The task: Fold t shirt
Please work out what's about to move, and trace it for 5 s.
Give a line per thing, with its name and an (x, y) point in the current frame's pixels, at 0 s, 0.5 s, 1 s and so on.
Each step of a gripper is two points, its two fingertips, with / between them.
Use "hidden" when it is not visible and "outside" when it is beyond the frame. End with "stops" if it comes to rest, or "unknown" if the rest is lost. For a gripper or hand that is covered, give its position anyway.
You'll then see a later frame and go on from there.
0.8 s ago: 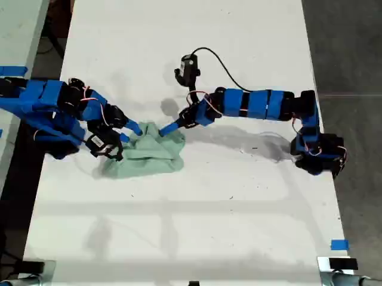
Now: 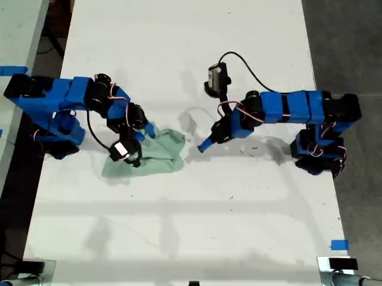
robot's left gripper: (146, 139)/(151, 137) (126, 133)/(131, 131) (113, 136)/(116, 134) (117, 136)/(119, 134) (124, 135)/(125, 135) (127, 146)/(127, 146) (129, 141)/(129, 141) stops
robot's right gripper: (216, 138)/(203, 142) (261, 130)/(250, 130) (271, 145)/(265, 144) (263, 154)/(258, 155) (262, 156)/(261, 156) (259, 159)/(257, 160) stops

